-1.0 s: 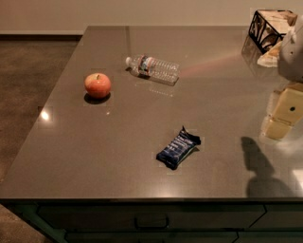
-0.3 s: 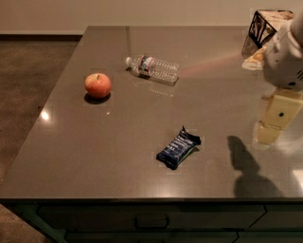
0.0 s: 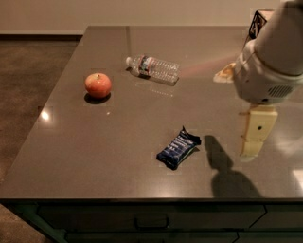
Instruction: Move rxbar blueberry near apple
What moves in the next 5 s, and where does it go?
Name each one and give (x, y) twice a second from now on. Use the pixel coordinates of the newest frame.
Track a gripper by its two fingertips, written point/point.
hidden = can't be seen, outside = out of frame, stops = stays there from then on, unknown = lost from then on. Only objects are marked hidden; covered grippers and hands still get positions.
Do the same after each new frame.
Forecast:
dark blue snack bar: (178, 148) (178, 148) (178, 148) (178, 148) (178, 148) (173, 146) (167, 143) (156, 140) (132, 134) (118, 131) (121, 129)
robot gripper with cream fingers: (214, 79)/(245, 159) (182, 98)/(223, 173) (159, 110)/(202, 178) (157, 115)/(196, 174) (155, 120)/(190, 170) (155, 124)/(181, 163) (155, 129)/(171, 157) (149, 130)/(157, 150) (132, 126)/(132, 145) (118, 124)/(115, 144) (121, 121)/(117, 141)

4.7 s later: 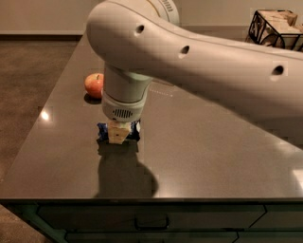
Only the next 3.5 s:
dark blue snack bar: (119, 131) (123, 127) (128, 118) (132, 108) (131, 102) (129, 98) stops
robot gripper with cream fingers: (119, 124)/(116, 143) (122, 120)/(118, 139) (126, 112)/(122, 130) (130, 102)/(125, 118) (129, 95)/(124, 111) (127, 90)/(123, 106) (127, 87)/(122, 106) (127, 85)/(121, 105)

